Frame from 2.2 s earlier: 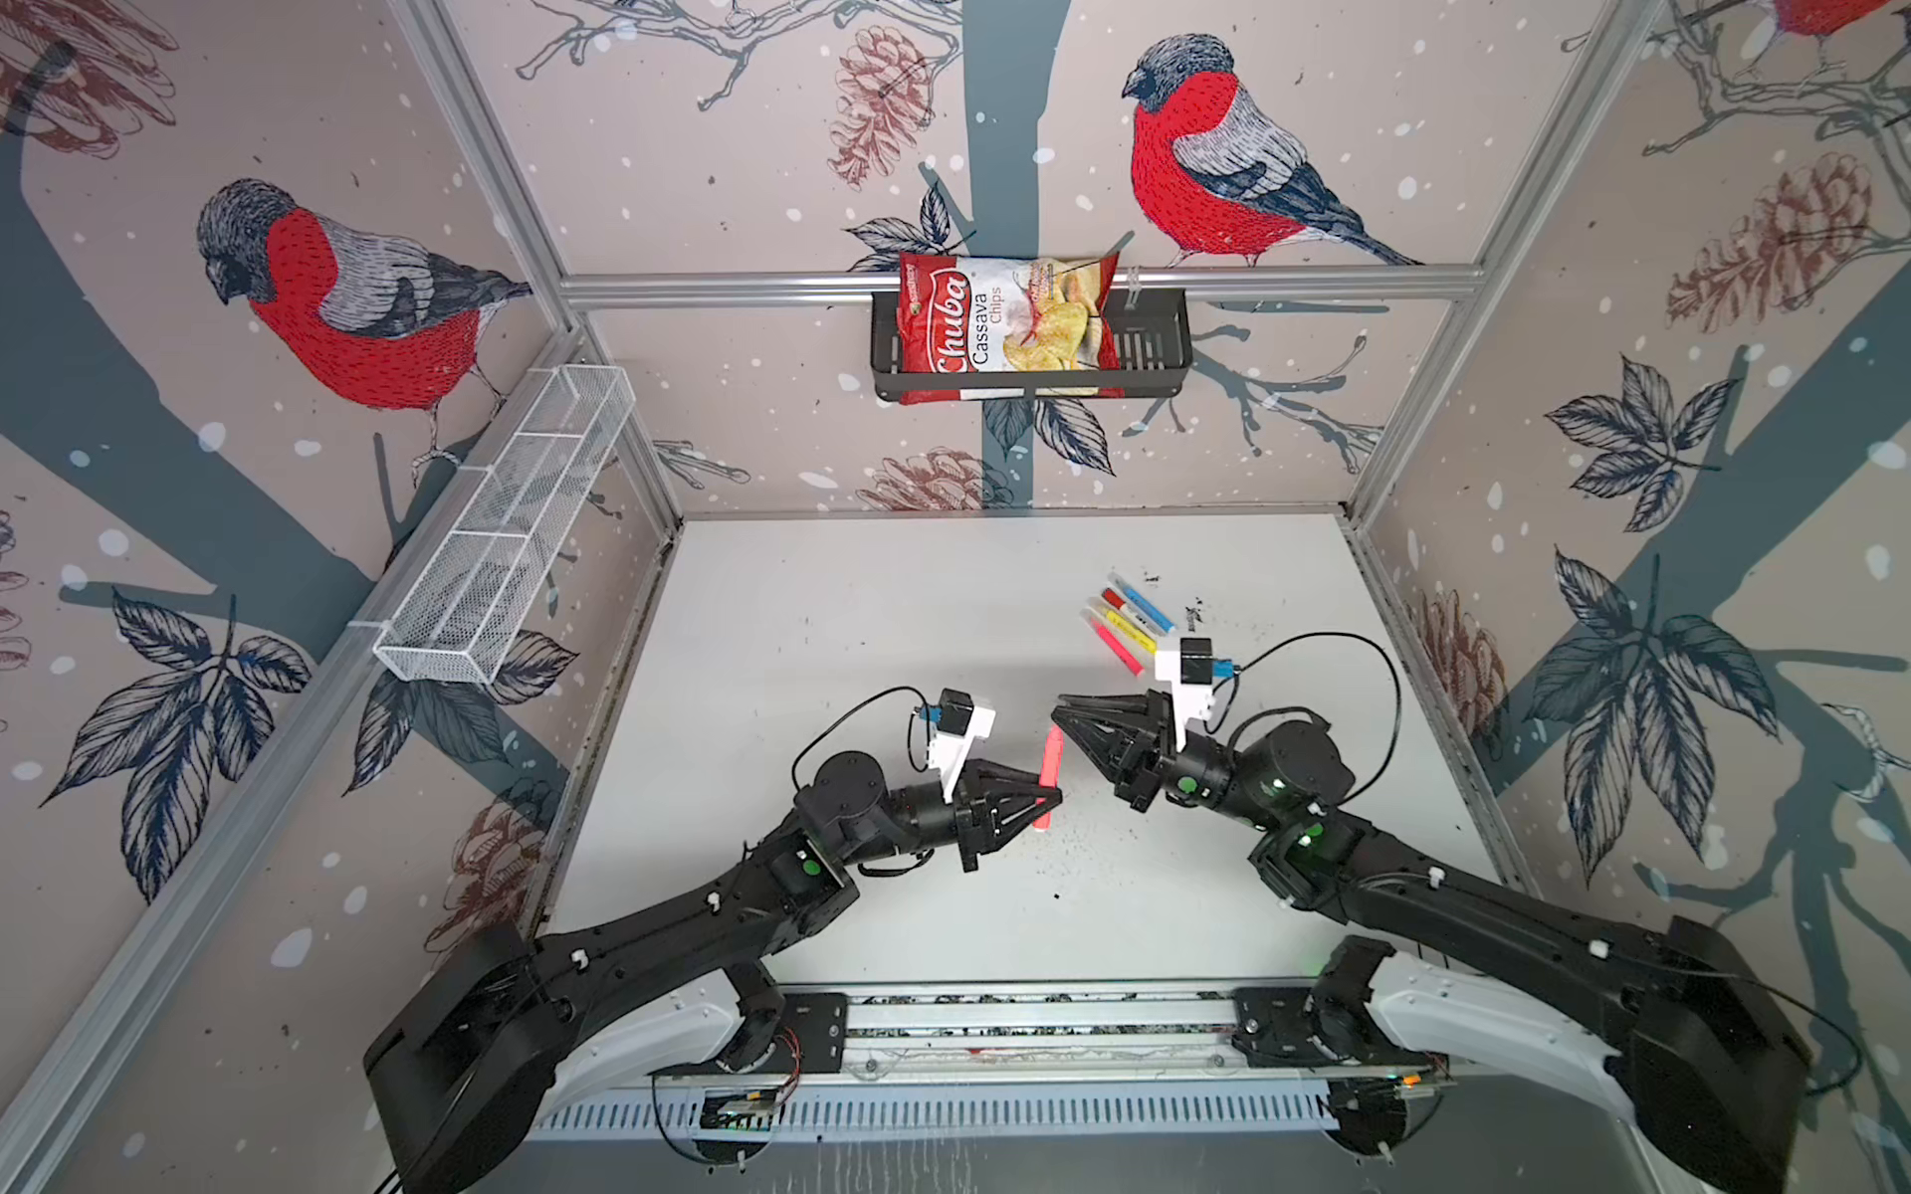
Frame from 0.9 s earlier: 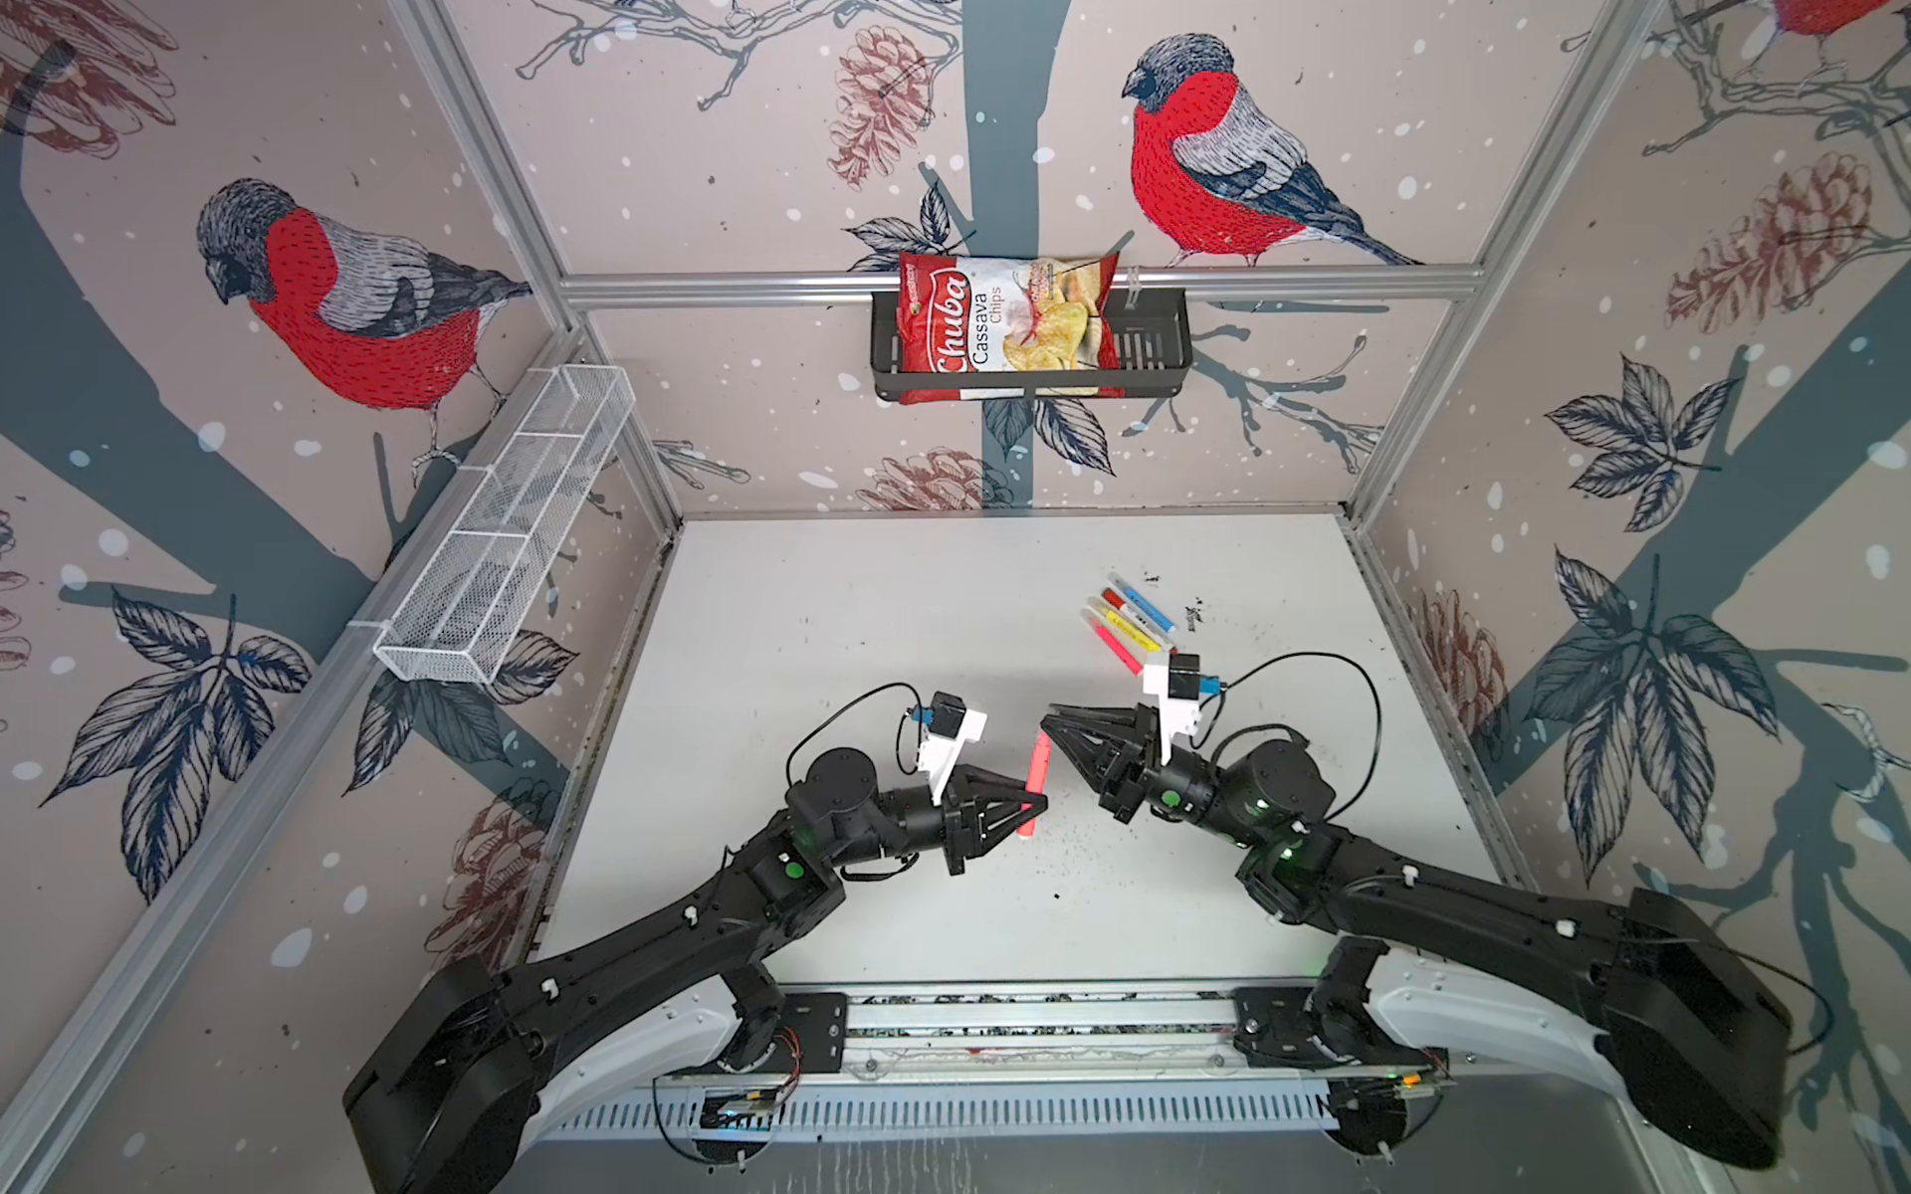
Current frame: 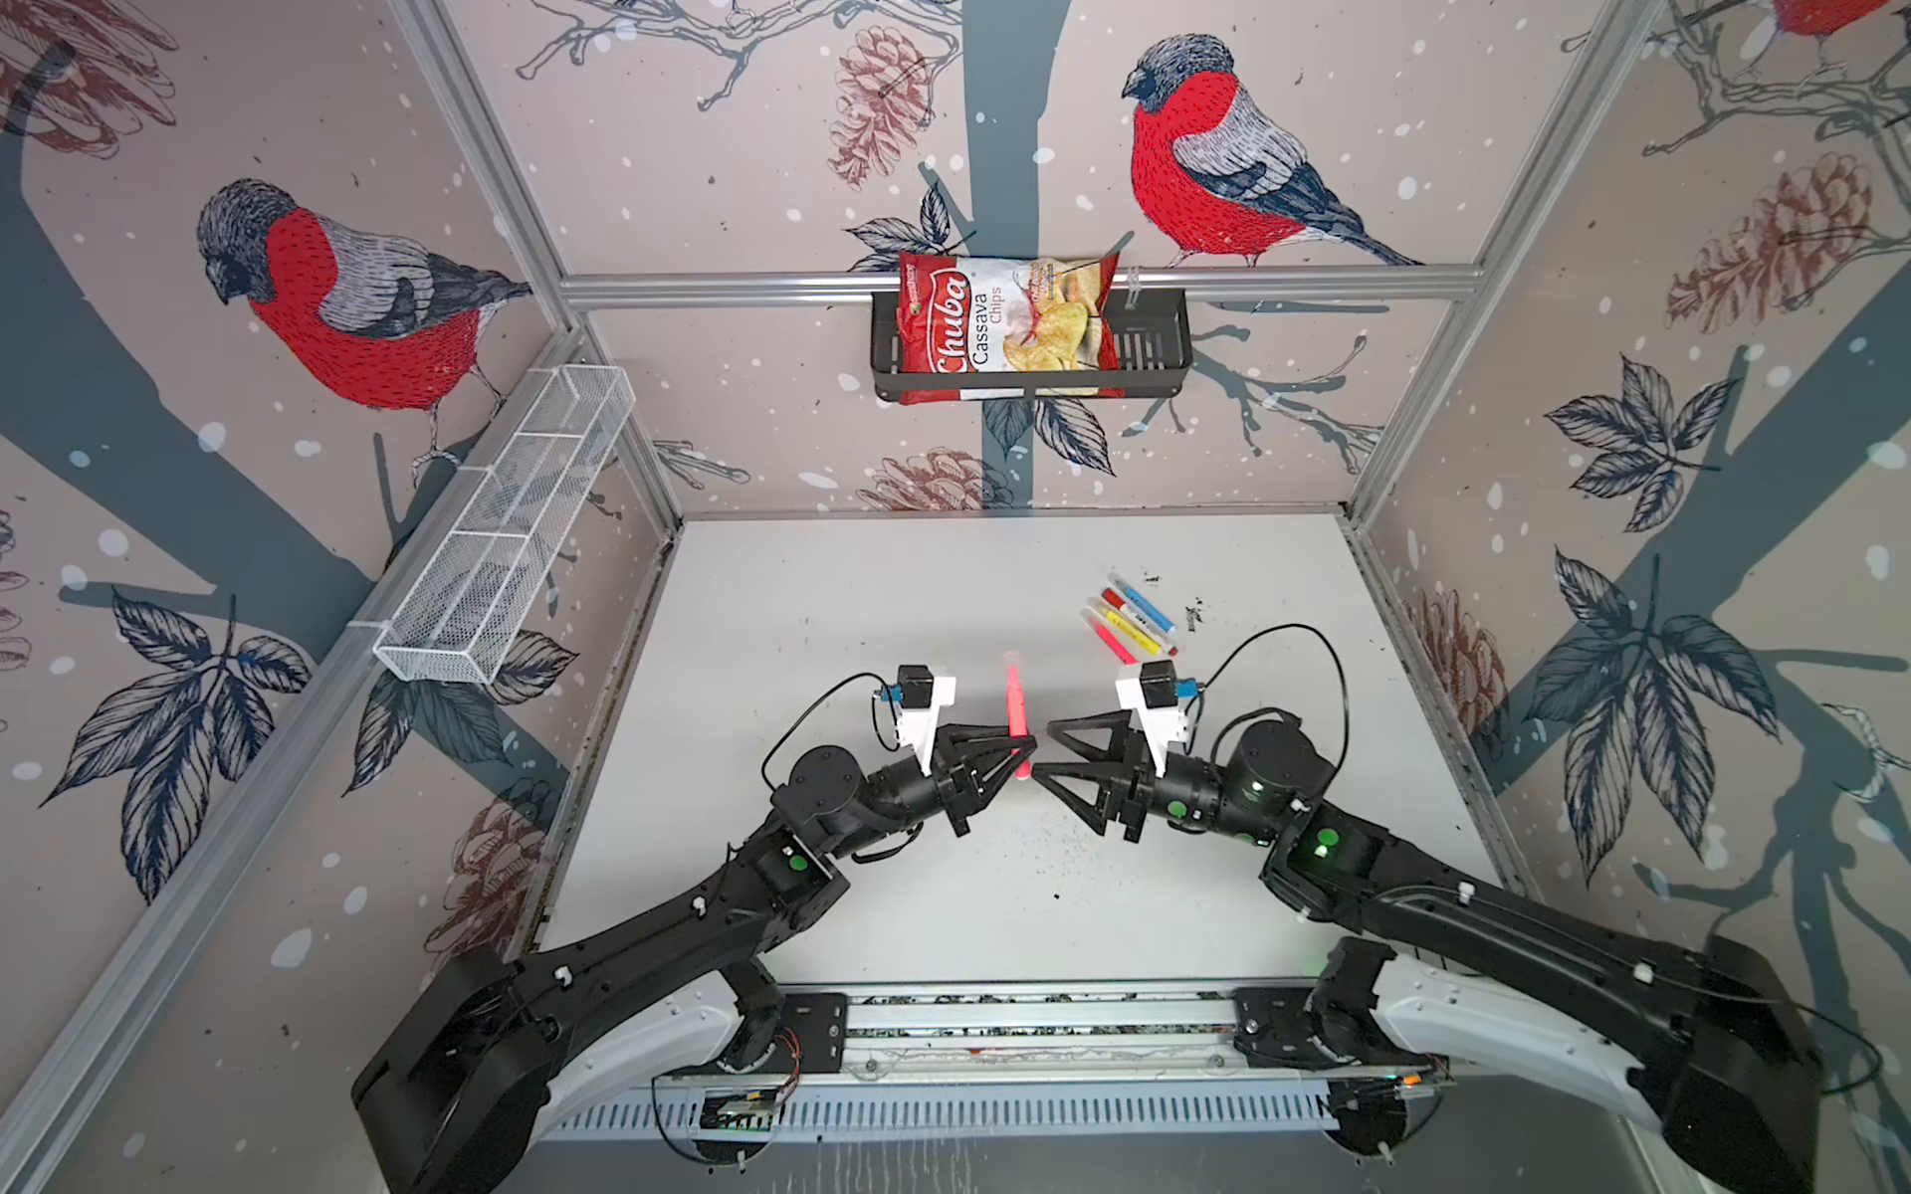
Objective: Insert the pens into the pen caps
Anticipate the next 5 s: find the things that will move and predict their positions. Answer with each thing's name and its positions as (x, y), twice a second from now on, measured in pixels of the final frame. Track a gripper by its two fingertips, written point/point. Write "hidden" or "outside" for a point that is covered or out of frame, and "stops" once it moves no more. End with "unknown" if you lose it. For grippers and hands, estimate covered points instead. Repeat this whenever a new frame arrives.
pink pen with clear cap: (1018, 716) (1021, 719) (1031, 714) (1045, 687) (1070, 675) (1070, 668) (1080, 642) (1097, 645) (1109, 651) stops
robot's left gripper: (1029, 734)/(1034, 741) (1033, 738)/(1038, 744) (1040, 738)/(1045, 744) (1013, 719)/(1038, 742) (914, 717)/(950, 729) (800, 726)/(845, 720) (775, 740)/(822, 730) stops
robot's right gripper: (1034, 768)/(1048, 730) (1032, 740)/(1047, 708) (1020, 724)/(1024, 716) (1037, 685)/(1043, 680) (1060, 660)/(1068, 657) (1052, 665)/(1059, 661) (1071, 639)/(1079, 634) (1092, 649)/(1099, 643) (1101, 653)/(1109, 648) (1097, 664)/(1114, 648) (1104, 652)/(1130, 637)

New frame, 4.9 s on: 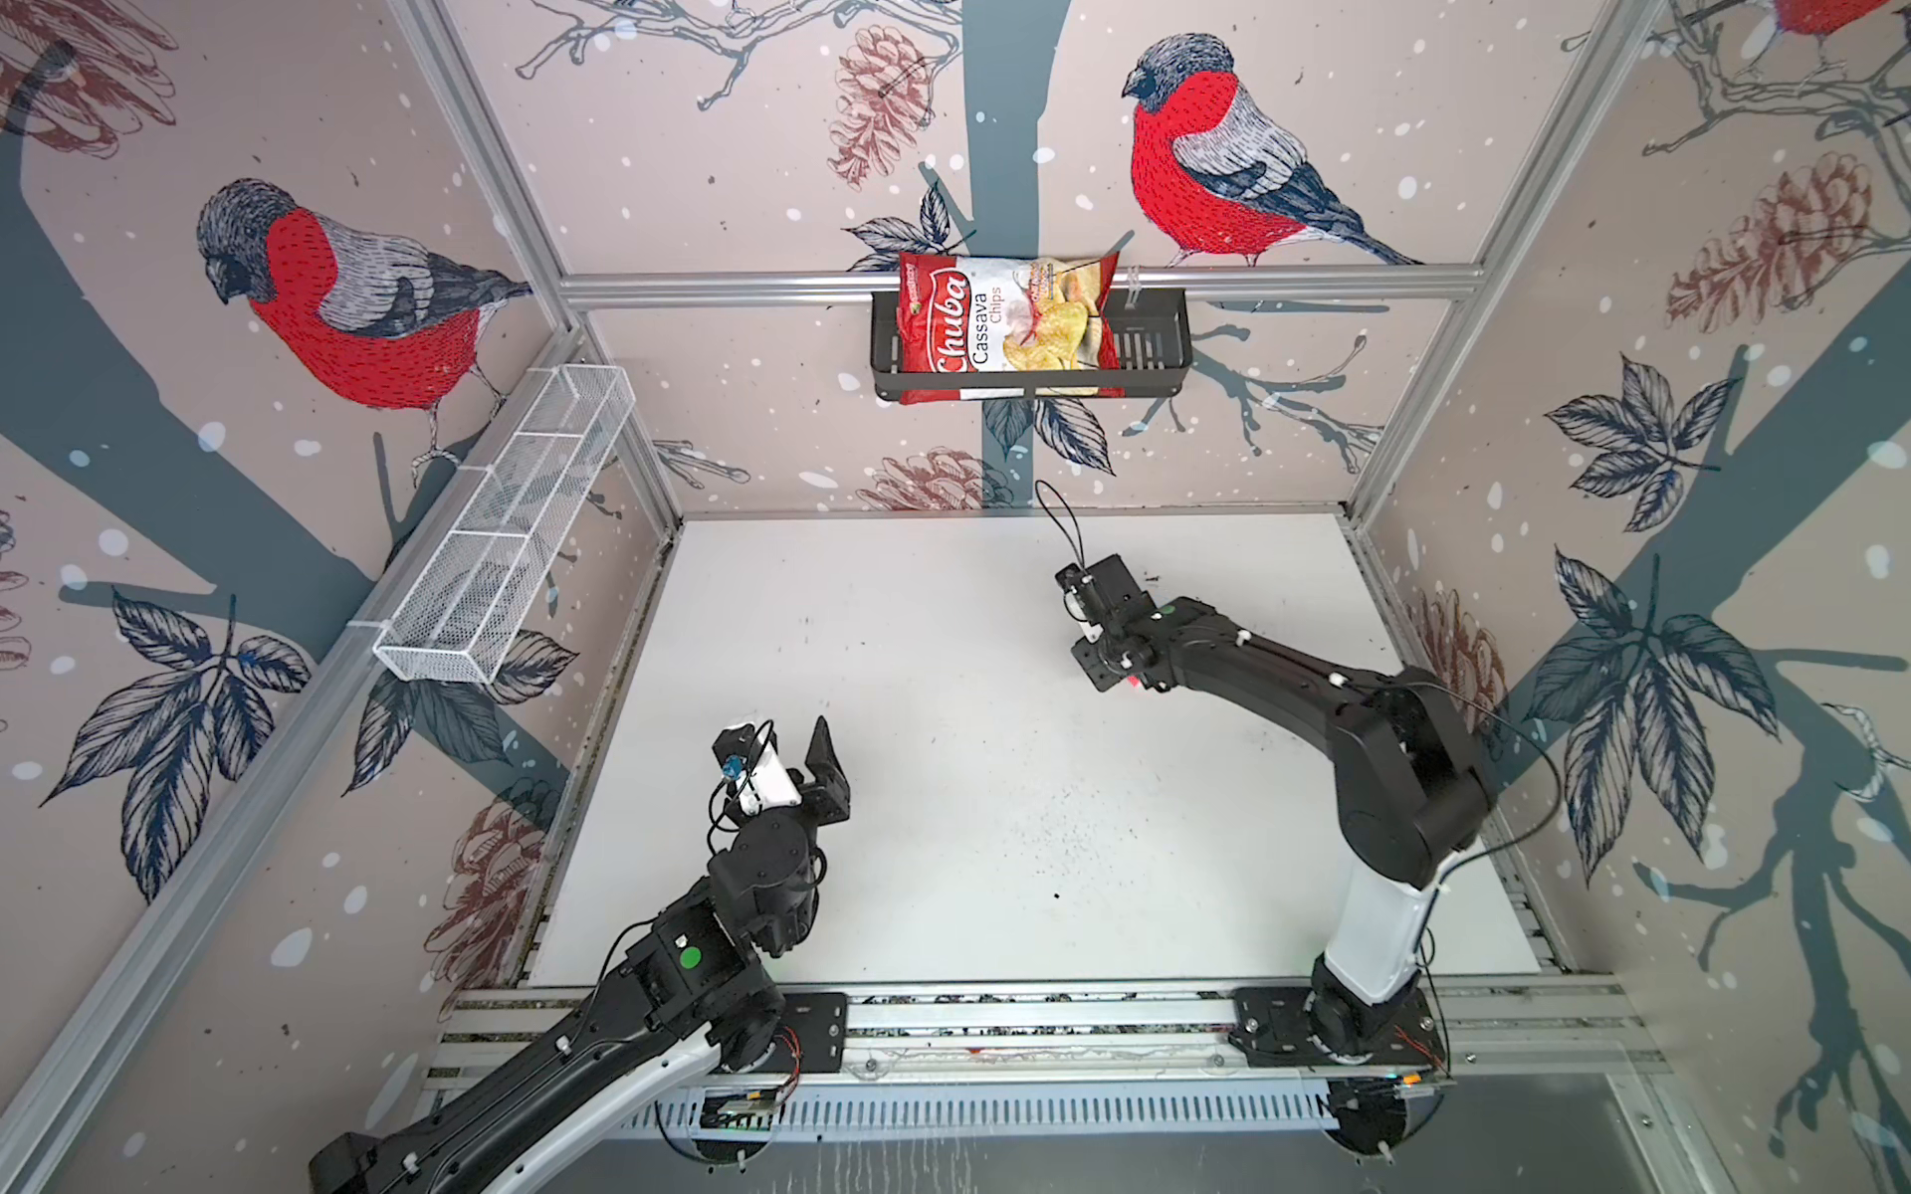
robot's left gripper: (775, 732)/(822, 721) (766, 728)/(816, 716) (756, 727)/(814, 714) (729, 740)/(814, 718) (707, 762)/(791, 733) (697, 764)/(779, 732) (660, 746)/(737, 700) (652, 731)/(728, 684) (673, 719)/(749, 679) (680, 725)/(755, 690) (740, 708)/(817, 704)
robot's right gripper: (1097, 655)/(1120, 639) (1142, 641)/(1173, 628) (1215, 643)/(1267, 637) (1241, 650)/(1323, 659) (1271, 695)/(1353, 718) (1312, 697)/(1392, 734) (1336, 664)/(1414, 705) (1319, 675)/(1396, 713) (1276, 685)/(1358, 705) stops

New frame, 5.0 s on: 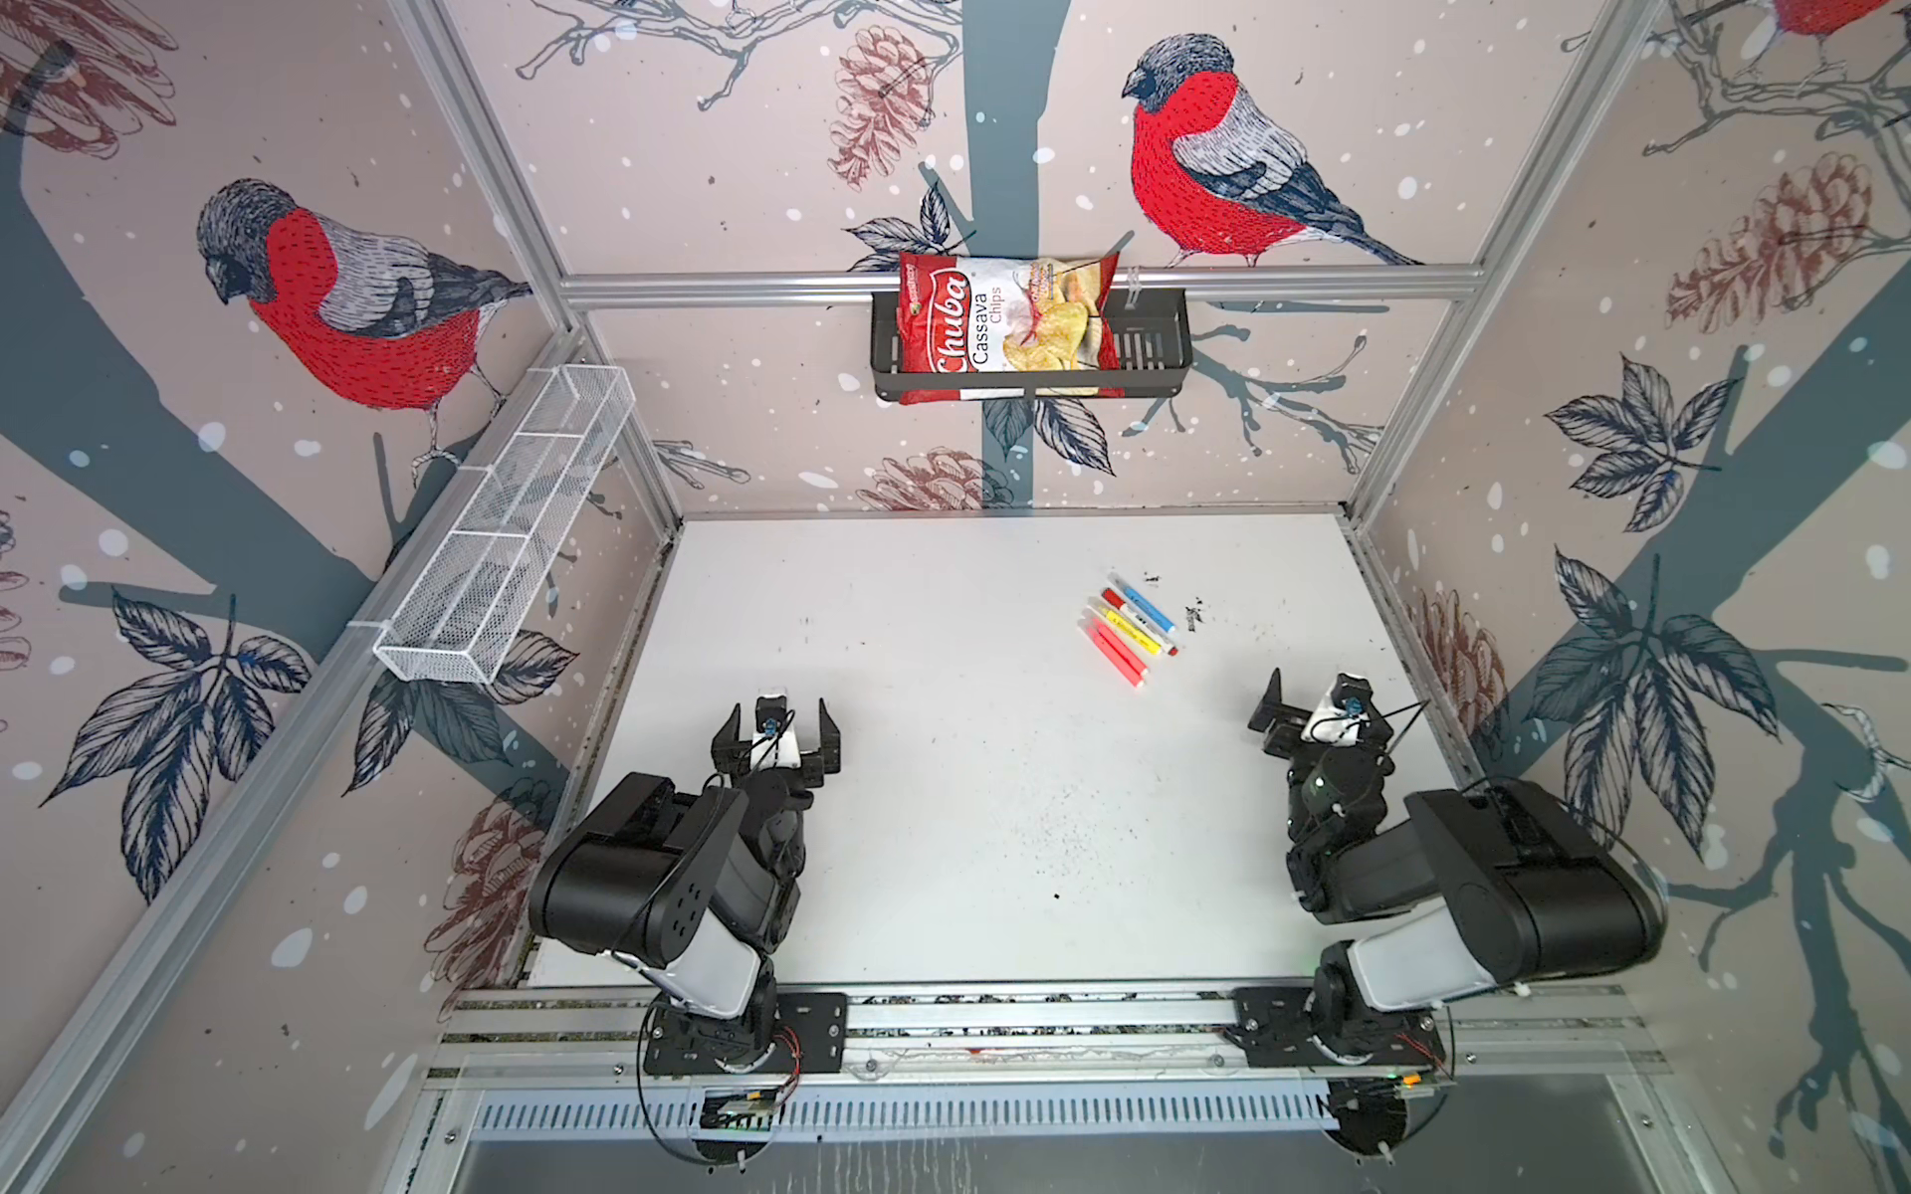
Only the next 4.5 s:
robot's left gripper: (742, 708)/(819, 704) (749, 706)/(825, 706) (723, 671)/(797, 658) stops

